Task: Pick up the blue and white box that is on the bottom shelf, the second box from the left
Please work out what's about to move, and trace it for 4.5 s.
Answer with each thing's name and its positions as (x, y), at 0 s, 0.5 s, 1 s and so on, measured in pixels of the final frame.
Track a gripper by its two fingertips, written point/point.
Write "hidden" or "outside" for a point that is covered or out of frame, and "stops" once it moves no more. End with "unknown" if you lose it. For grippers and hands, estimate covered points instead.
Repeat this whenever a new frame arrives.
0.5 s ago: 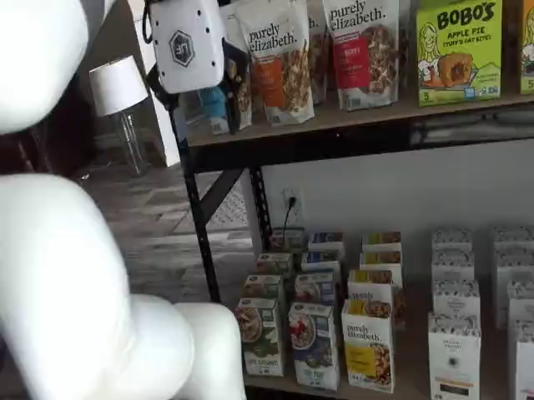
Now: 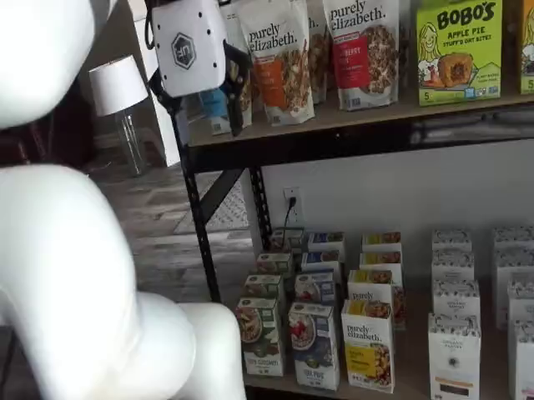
gripper: (185, 136)/(234, 128) (193, 158)/(240, 152) (207, 185)/(251, 178) (222, 212)/(264, 208) (233, 234)/(273, 232) (238, 259)/(276, 258) (245, 277)/(281, 275) (252, 282)/(287, 281) (258, 292)/(292, 292) (260, 300)/(294, 301)

